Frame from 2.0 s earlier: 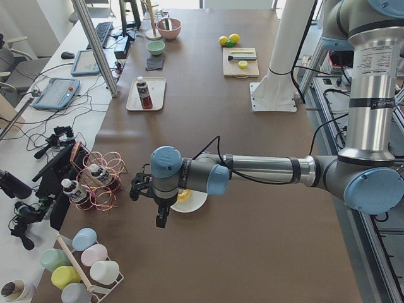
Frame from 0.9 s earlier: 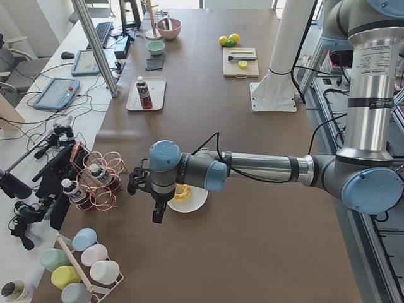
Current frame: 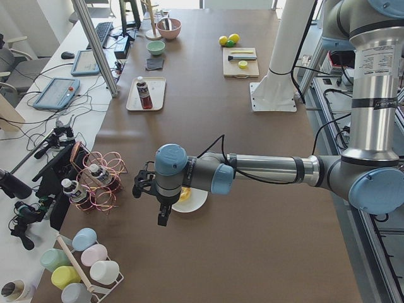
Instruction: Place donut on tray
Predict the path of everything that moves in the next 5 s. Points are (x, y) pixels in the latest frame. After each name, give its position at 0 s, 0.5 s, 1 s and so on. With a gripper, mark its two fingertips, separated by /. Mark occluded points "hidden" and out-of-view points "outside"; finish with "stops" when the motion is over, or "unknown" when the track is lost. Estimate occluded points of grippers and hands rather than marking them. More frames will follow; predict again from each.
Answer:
white round plate: (187, 196) (187, 196) (186, 195) (185, 194) (184, 193) (184, 193) (184, 193) (184, 193) (184, 192) (184, 186) (182, 171)
robot's left gripper: (164, 221)/(170, 199) (175, 230)/(180, 207) (186, 221)/(188, 199) (195, 221)/(197, 200) (194, 217)/(196, 197) (191, 216)/(193, 196) (182, 216)/(185, 197) (181, 216)/(185, 198) (182, 218)/(185, 203) (183, 216)/(185, 208) (183, 208)/(183, 207)
robot's right gripper: outside outside outside outside (196, 9)/(195, 5) (190, 18)/(188, 15) (187, 21)/(186, 18) (186, 21)/(185, 19) (186, 24)/(185, 22) stops

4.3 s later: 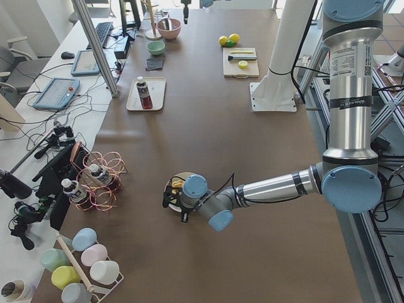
white round plate: (184, 192) (183, 177) (182, 162) (177, 143) (170, 118) (176, 99) (181, 81) (186, 69) (191, 62) stops
yellow glazed donut: (181, 189) hidden hidden hidden hidden hidden (183, 74) (185, 70) (189, 64) stops
robot's left gripper: (183, 218)/(185, 206) (184, 211)/(184, 210) (183, 196)/(183, 196) (178, 161)/(178, 160) (174, 131)/(174, 131) (182, 103)/(181, 102) (191, 87)/(191, 87) (198, 77)/(197, 77) (202, 72)/(201, 72) stops
robot's right gripper: (185, 25)/(185, 23) (185, 26)/(184, 24) (184, 26)/(183, 24) (182, 26)/(181, 25) (183, 33)/(182, 31) (186, 41)/(186, 39) (191, 43)/(191, 43) (196, 45)/(195, 45) (196, 47)/(196, 47) (195, 49)/(196, 49) (195, 51)/(196, 51)

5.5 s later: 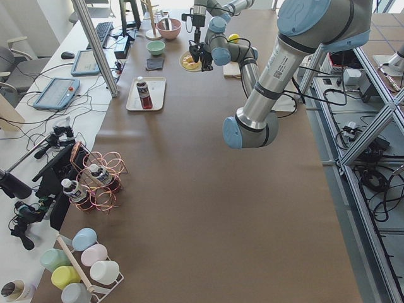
white round plate: (192, 61) (191, 61) (190, 62) (188, 62) (183, 62) (179, 62) (171, 65) (160, 70) (149, 75) (145, 81) (145, 85)
yellow glazed donut: (190, 62) (189, 62) (188, 61) (185, 61) (180, 62) (176, 62) (168, 65) (157, 70) (146, 74) (142, 80) (142, 83)
robot's left gripper: (203, 72)/(202, 71) (203, 71)/(203, 71) (204, 75)/(201, 67) (206, 76)/(200, 63) (204, 75)/(199, 62) (198, 78)/(192, 65) (187, 96)/(184, 83) (175, 132)/(176, 118) (161, 169)/(167, 152) (156, 186)/(163, 167) (156, 197)/(164, 178)
robot's right gripper: (195, 51)/(196, 51) (194, 52)/(194, 52) (194, 54)/(194, 54) (193, 57)/(193, 57) (192, 58)/(192, 57) (187, 53)/(187, 53) (179, 52)/(179, 52) (171, 56)/(172, 55) (159, 66)/(159, 66) (154, 73)/(154, 73) (155, 78)/(156, 78)

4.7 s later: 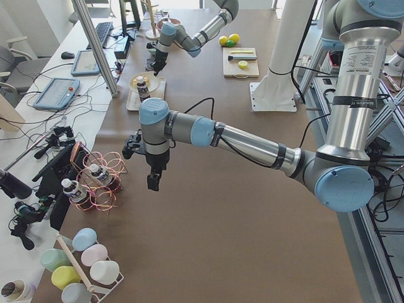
robot's left gripper: (156, 190)/(163, 170) (159, 206)/(167, 185) (168, 228)/(176, 205) (174, 235)/(181, 211) (176, 242)/(183, 216) (183, 249)/(189, 222) (185, 247)/(186, 220) (174, 239)/(178, 213) (168, 236)/(175, 211) (164, 225)/(172, 203) (161, 220)/(169, 198)
robot's right gripper: (154, 76)/(155, 76) (155, 79)/(156, 78) (150, 74)/(155, 73) (155, 49)/(163, 47) (177, 24)/(181, 18) (192, 6)/outside outside outside outside (204, 2)/outside (201, 9)/(202, 4)

